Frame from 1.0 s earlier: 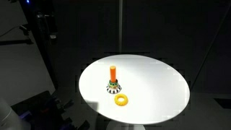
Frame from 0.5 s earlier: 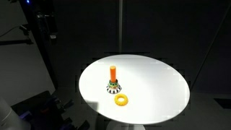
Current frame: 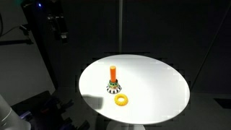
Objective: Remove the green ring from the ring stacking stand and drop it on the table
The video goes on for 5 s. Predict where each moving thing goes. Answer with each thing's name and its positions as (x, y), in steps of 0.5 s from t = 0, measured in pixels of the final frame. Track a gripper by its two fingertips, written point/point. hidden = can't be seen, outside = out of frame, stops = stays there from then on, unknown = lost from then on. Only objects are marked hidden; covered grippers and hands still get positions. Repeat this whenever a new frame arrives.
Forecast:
gripper: (64, 44)/(59, 41) (81, 49)/(75, 45) (96, 56)/(91, 51) (101, 60)/(96, 55) (102, 64)/(97, 58) (107, 72)/(101, 66) (109, 78)/(104, 72) (112, 81)/(106, 75) (113, 86)/(106, 80) (114, 86)/(108, 80) (115, 86)/(109, 80)

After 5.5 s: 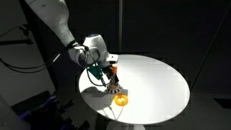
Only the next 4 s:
green ring: (114, 82) (115, 82) (116, 83) (116, 83) (116, 80) (115, 72) (114, 59) (110, 66) (95, 70)
gripper: (117, 85)/(110, 80) (118, 86)/(111, 80) (117, 87)/(112, 82) (117, 86)/(112, 82) (117, 84)/(112, 80) (116, 77)/(112, 73) (114, 62)/(109, 59) (110, 59)/(106, 55) (109, 63)/(104, 58)

